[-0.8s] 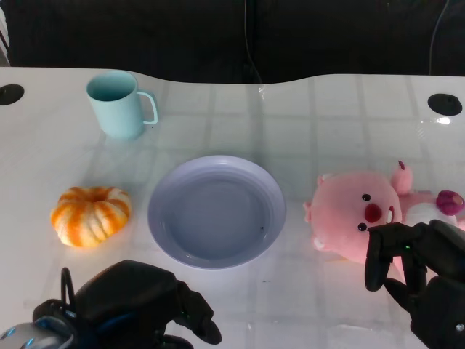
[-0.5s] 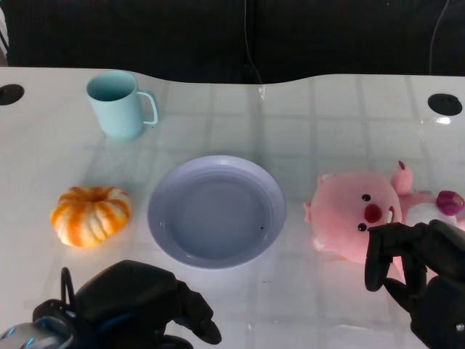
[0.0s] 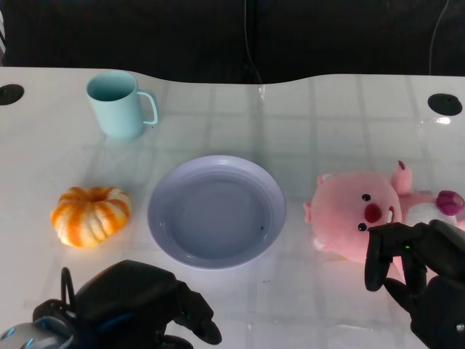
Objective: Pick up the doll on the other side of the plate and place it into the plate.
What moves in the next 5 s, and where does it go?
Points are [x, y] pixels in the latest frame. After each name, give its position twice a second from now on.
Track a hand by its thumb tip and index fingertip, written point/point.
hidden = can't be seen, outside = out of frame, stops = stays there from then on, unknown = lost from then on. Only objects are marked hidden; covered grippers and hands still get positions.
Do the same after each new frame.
pink plush doll: [389, 217] [389, 217] [389, 217] [389, 217] [391, 215] [392, 212] [394, 203] [391, 199] [385, 189] [345, 171] [259, 157]
hand on the left: [190, 346]/[217, 340] [191, 347]/[218, 341] [191, 347]/[218, 342] [191, 347]/[218, 342] [190, 348]/[219, 344] [190, 348]/[220, 346] [191, 348]/[222, 347] [192, 348]/[223, 348] [192, 348]/[224, 348] [192, 348]/[225, 348] [198, 348]/[230, 348]
hand on the right: [386, 281]/[372, 288] [379, 270]/[357, 266] [386, 262]/[371, 220] [396, 254]/[392, 177] [398, 247]/[399, 182] [401, 239]/[405, 187] [397, 226]/[406, 183] [389, 223]/[401, 179] [384, 216]/[399, 169] [351, 200]/[362, 149] [273, 186]/[276, 129]

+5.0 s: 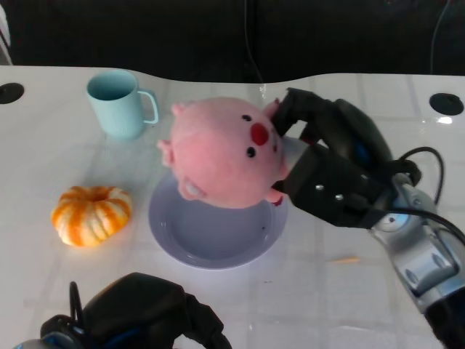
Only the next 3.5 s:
pink plush doll: [259, 157] [230, 166] [243, 193] [239, 196] [235, 198] stops
hand on the left: [198, 348]/[230, 348] [206, 348]/[240, 348] [204, 348]/[238, 348] [204, 348]/[240, 348] [204, 348]/[240, 348] [202, 348]/[232, 346] [195, 348]/[224, 344] [190, 348]/[218, 342]
hand on the right: [273, 186]/[276, 129] [248, 192]/[240, 138] [243, 173]/[228, 124] [288, 198]/[270, 150] [335, 227]/[313, 188] [378, 265]/[357, 264] [392, 283]/[376, 289] [386, 284]/[371, 292]

